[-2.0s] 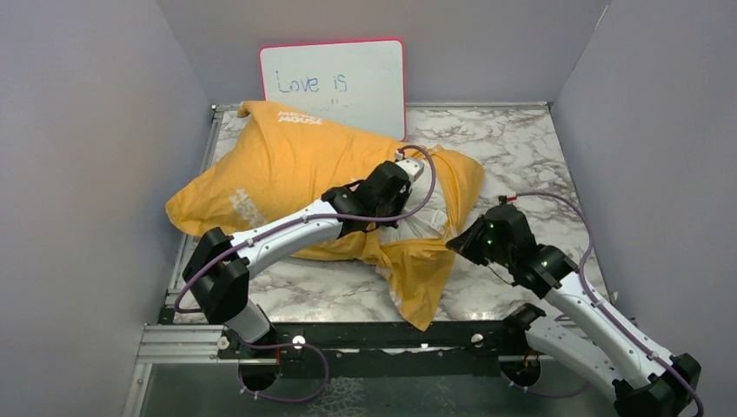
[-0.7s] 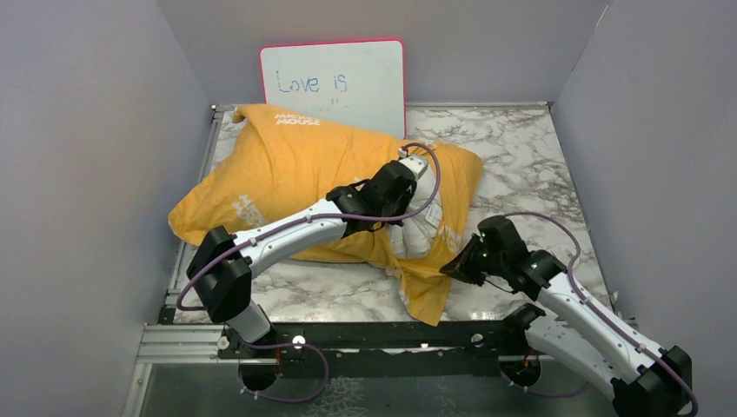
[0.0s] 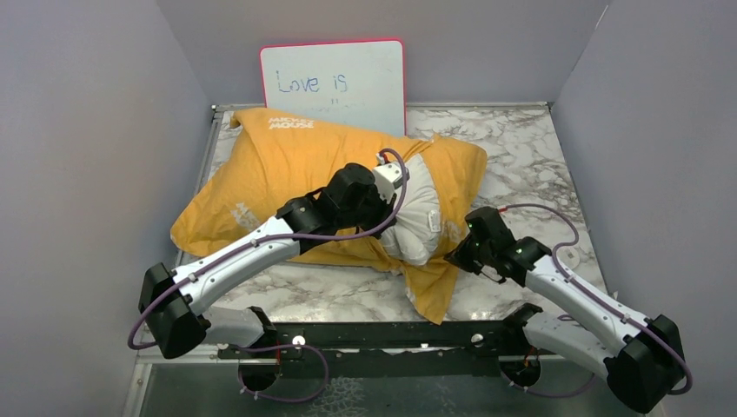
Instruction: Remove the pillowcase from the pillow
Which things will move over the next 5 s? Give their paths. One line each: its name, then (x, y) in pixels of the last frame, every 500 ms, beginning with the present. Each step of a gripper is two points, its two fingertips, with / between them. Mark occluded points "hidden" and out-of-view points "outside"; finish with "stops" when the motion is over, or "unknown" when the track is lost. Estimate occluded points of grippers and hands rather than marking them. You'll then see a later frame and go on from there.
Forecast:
yellow pillowcase: (328, 200) (326, 203) (325, 203) (324, 203) (324, 203) (324, 202) (324, 203) (323, 207) (322, 212) (320, 213) (309, 210)
white pillow: (335, 198) (333, 199) (332, 200) (331, 200) (330, 200) (330, 200) (330, 201) (328, 204) (325, 207) (322, 208) (313, 208)
robot's left gripper: (394, 219)/(394, 219) (391, 222)/(391, 222) (388, 225)/(388, 225) (372, 226)/(390, 243) (428, 243)/(447, 277) (410, 252)/(425, 279) (411, 259)/(412, 260) (383, 273)/(384, 274) (395, 281)/(396, 282) (393, 280)/(393, 281) (365, 284)/(366, 285)
robot's right gripper: (449, 257)/(449, 257) (443, 235)/(459, 243) (458, 233)/(458, 233) (451, 233)/(451, 233) (452, 236)/(452, 236) (452, 241)/(452, 241) (459, 231)/(459, 231) (449, 223)/(450, 224) (461, 195)/(473, 199) (477, 188)/(477, 188) (462, 197)/(462, 197)

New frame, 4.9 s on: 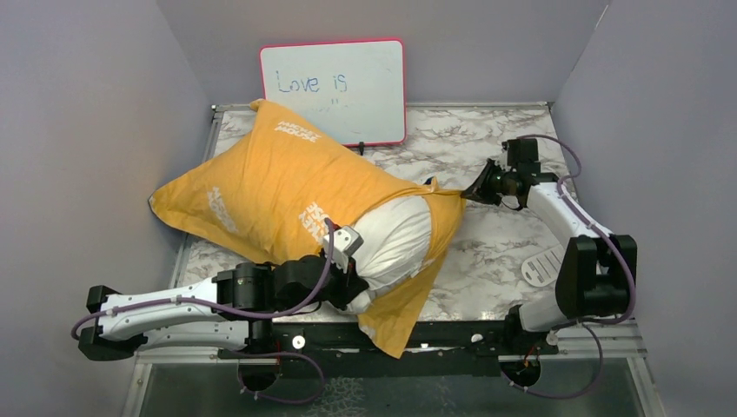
white pillow: (313, 207) (315, 209) (316, 210) (317, 210) (319, 212) (320, 214) (323, 215) (324, 215) (328, 221) (326, 227) (325, 228)
robot's left gripper: (367, 283)/(367, 284) (379, 286)/(379, 286) (388, 283)/(388, 283) (385, 278)/(386, 278) (377, 279)/(382, 283) (418, 228)/(446, 259) (432, 220)/(452, 248) (432, 235)/(432, 235) (428, 244)/(428, 244) (432, 249)/(432, 249) (431, 257)/(431, 257)
robot's right gripper: (465, 194)/(465, 194) (461, 192)/(474, 199) (445, 226)/(452, 229) (463, 210)/(463, 210) (459, 211)/(459, 211) (463, 213)/(463, 213) (465, 220)/(465, 220) (470, 221)/(470, 221) (462, 207)/(462, 207) (459, 189)/(468, 197) (452, 197)/(463, 204)

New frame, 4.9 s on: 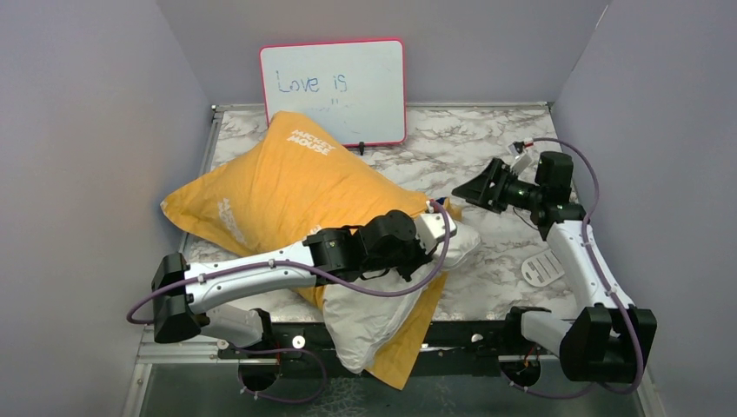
yellow pillowcase: (305, 219) (305, 219) (307, 216) (304, 212) (299, 209) (301, 206) (302, 206) (308, 203) (322, 195) stops
white pillow: (325, 228) (325, 228) (328, 228) (328, 224) (328, 220) (333, 218) (334, 218) (338, 215) (353, 201) stops
robot's left gripper: (431, 257)/(431, 257) (431, 257)/(431, 257) (430, 262)/(430, 262) (437, 260)/(437, 260) (437, 232)/(437, 232) (447, 212)/(466, 229) (381, 211)/(411, 232) (379, 231)/(403, 247) (370, 237)/(398, 252) (388, 244)/(414, 260) (392, 248)/(416, 262)
robot's right gripper: (455, 191)/(466, 198) (438, 215)/(439, 216) (430, 177)/(430, 177) (426, 161)/(433, 165) (478, 164)/(505, 177) (456, 217)/(476, 233) (469, 213)/(492, 233) (445, 241)/(446, 242) (457, 177)/(475, 185) (454, 232)/(475, 241) (444, 269)/(459, 280)

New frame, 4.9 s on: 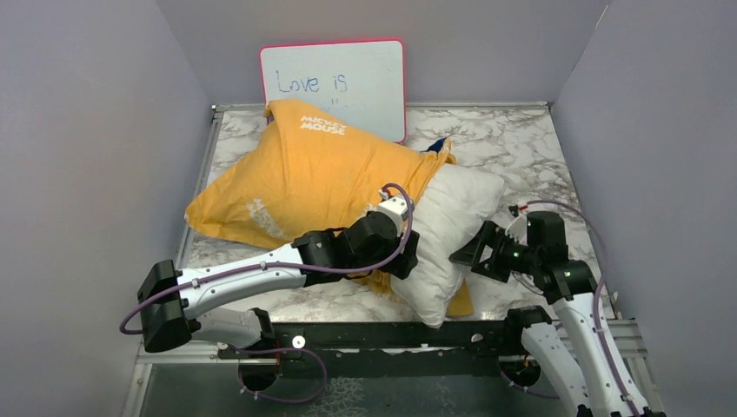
yellow pillowcase: (319, 192) (326, 193) (333, 193) (339, 194) (328, 195) (324, 195) (327, 195) (343, 200) (357, 205) stops
white pillow: (350, 204) (357, 200) (365, 197) (371, 194) (361, 193) (358, 193) (360, 193) (375, 194) (389, 196) stops
robot's left gripper: (392, 248)/(416, 262) (390, 246)/(416, 260) (395, 250)/(423, 260) (413, 246)/(413, 246) (370, 254)/(370, 254) (391, 256)/(391, 256) (393, 257)/(393, 257) (367, 257)/(367, 257) (354, 240)/(382, 246) (385, 241)/(385, 241) (331, 250)/(331, 250)
robot's right gripper: (451, 257)/(470, 268) (458, 252)/(458, 252) (481, 223)/(481, 223) (483, 220)/(483, 220) (480, 209)/(480, 209) (469, 200)/(499, 213) (446, 243)/(457, 251) (492, 203)/(493, 203) (501, 203)/(501, 203) stops

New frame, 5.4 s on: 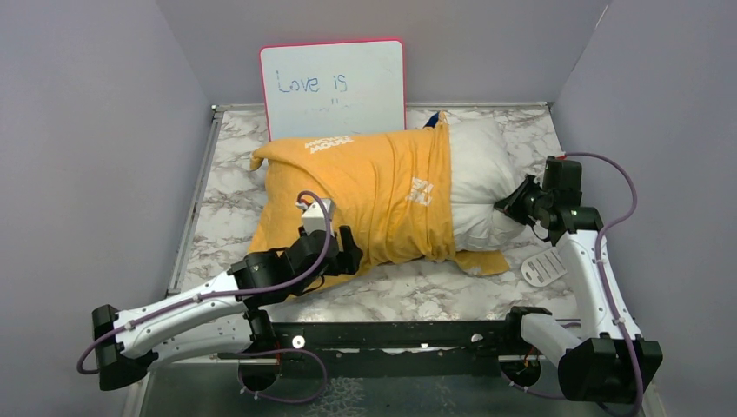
yellow pillowcase: (355, 203) (353, 201) (352, 196) (338, 205) (332, 211) (331, 212) (329, 213) (329, 214) (329, 214) (310, 204) (308, 204)
white pillow: (389, 196) (388, 194) (386, 190) (373, 198) (368, 203) (369, 204) (368, 205) (368, 206) (368, 206) (355, 204) (353, 205)
robot's left gripper: (338, 251)/(362, 252) (370, 258)/(398, 260) (374, 242)/(374, 242) (337, 255)/(337, 255) (340, 258)/(340, 258) (340, 258)/(341, 258) (351, 242)/(378, 244) (393, 255)/(419, 263) (395, 254)/(395, 254) (349, 260)/(349, 260) (364, 264)/(364, 264)
robot's right gripper: (498, 206)/(499, 207) (496, 205)/(496, 205) (496, 203)/(497, 204) (490, 204)/(490, 204) (489, 195)/(499, 203) (477, 176)/(495, 184) (461, 211)/(463, 212) (461, 211)/(462, 212) (464, 212)/(464, 212) (459, 214)/(459, 214) (465, 173)/(481, 179)

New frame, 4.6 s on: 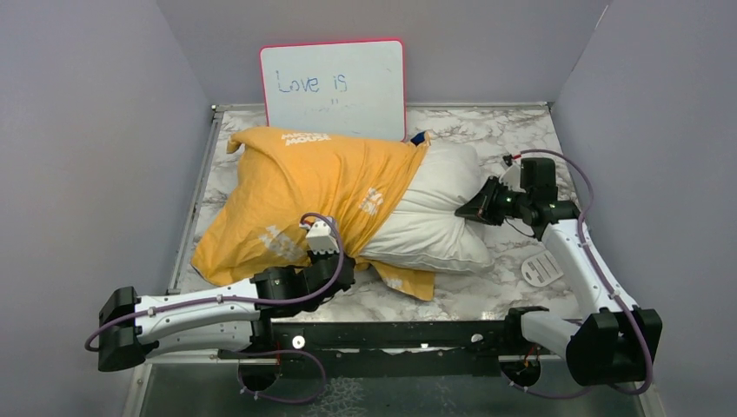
yellow pillowcase: (310, 204) (308, 204) (307, 208) (308, 211) (305, 214) (300, 218) (297, 223) stops
white pillow: (355, 204) (353, 206) (351, 212) (350, 216) (348, 219) (346, 223) (342, 227) (340, 230) (343, 230) (348, 229) (351, 229)
robot's left gripper: (352, 260)/(352, 260) (366, 265)/(366, 265) (357, 236)/(385, 245) (380, 142)/(412, 154) (400, 163)/(400, 163) (390, 162)/(390, 162) (384, 161)/(395, 166) (408, 150)/(429, 162) (399, 164)/(399, 164) (347, 149)/(372, 158) (378, 153)/(397, 165)
robot's right gripper: (459, 211)/(460, 212) (462, 166)/(478, 172) (421, 215)/(423, 215) (419, 231)/(421, 231) (424, 224)/(430, 224) (472, 166)/(500, 181) (453, 181)/(453, 181) (452, 184)/(452, 184) (465, 184)/(466, 184) (472, 177)/(472, 177) (470, 178)/(470, 178)

